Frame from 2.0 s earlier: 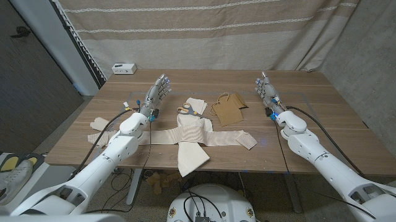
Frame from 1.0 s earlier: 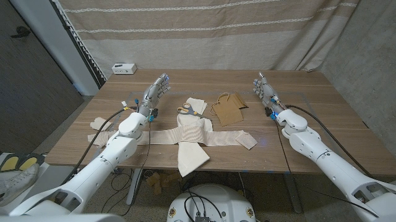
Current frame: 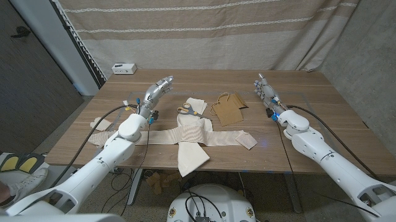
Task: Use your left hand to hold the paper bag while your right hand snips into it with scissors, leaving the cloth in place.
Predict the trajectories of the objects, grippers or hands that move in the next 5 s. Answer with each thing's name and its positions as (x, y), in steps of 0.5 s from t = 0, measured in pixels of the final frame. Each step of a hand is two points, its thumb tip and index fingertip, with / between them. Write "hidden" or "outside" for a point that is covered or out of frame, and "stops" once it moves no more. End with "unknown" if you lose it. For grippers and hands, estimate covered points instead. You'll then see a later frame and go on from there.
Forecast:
left robot hand: (171, 76)/(172, 78) (176, 80)/(175, 79) (180, 85)/(179, 78) (184, 87)/(183, 78) (187, 90)/(185, 79) (190, 92)/(187, 80) (192, 94)/(188, 81) (194, 96)/(190, 84) (193, 98)/(191, 87) (193, 101)/(192, 89) (193, 103)/(193, 91)

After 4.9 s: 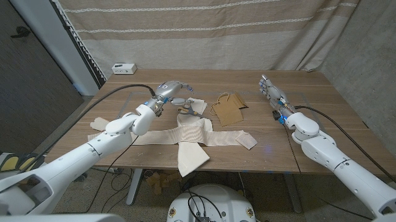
left robot hand: (192, 102)/(192, 91) (194, 104)/(194, 92) (195, 107)/(197, 95) (197, 110)/(198, 98) (198, 114)/(201, 102) (200, 116)/(202, 105) (200, 117)/(202, 107) (201, 117)/(202, 110) (201, 118)/(202, 112) stops

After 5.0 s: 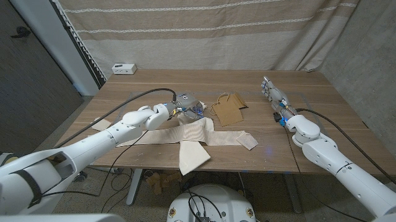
scissors with grey and yellow handles: (192, 112) (194, 112) (194, 111) (193, 112) (190, 109) (187, 106) (185, 104) stops
left robot hand: (202, 117)/(202, 113) (201, 115)/(202, 112) (201, 114)/(202, 112) (202, 115)/(203, 112) (201, 111)/(201, 108) (199, 106)/(198, 103) (196, 103)/(196, 99) (196, 102)/(196, 98) (196, 100)/(196, 96) stops

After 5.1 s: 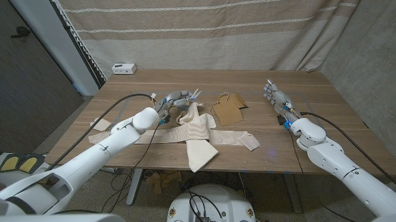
scissors with grey and yellow handles: (184, 105) (183, 106) (182, 106) (179, 104) (177, 100) (175, 98) (174, 97) (173, 95) (175, 93) (178, 90) (181, 87)
left robot hand: (193, 100)/(194, 96) (192, 99)/(193, 97) (190, 97)/(192, 100) (187, 92)/(189, 99) (184, 88)/(186, 97) (181, 86)/(183, 95) (179, 83)/(183, 93) (176, 81)/(183, 92) (177, 79)/(185, 89) (178, 75)/(187, 85) (180, 73)/(190, 82)

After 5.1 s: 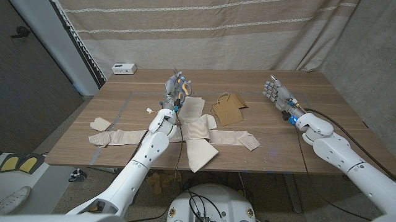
scissors with grey and yellow handles: (182, 87) (182, 85) (185, 85) (187, 85) (188, 85) (190, 85) (191, 86) (192, 85) stops
left robot hand: (181, 72)/(190, 81) (181, 70)/(191, 80) (184, 70)/(193, 78) (186, 69)/(197, 77) (188, 69)/(199, 76) (189, 69)/(201, 76) (190, 69)/(202, 76) (191, 68)/(203, 75) (193, 68)/(204, 74) stops
right robot hand: (272, 75)/(266, 83) (268, 76)/(261, 83) (261, 77)/(254, 84) (255, 79)/(247, 85) (250, 80)/(241, 86) (248, 79)/(237, 85) (245, 78)/(234, 85) (243, 79)/(231, 88) (240, 81)/(228, 90) (238, 82)/(224, 93) (234, 86)/(220, 95)

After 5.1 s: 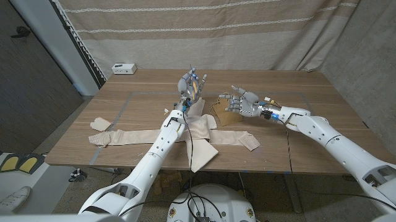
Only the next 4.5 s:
right robot hand: (233, 86)/(219, 96) (229, 88)/(216, 97) (225, 89)/(213, 97) (223, 90)/(211, 99) (222, 90)/(210, 99) (221, 90)/(209, 100) (221, 89)/(207, 100) (220, 89)/(206, 100) stops

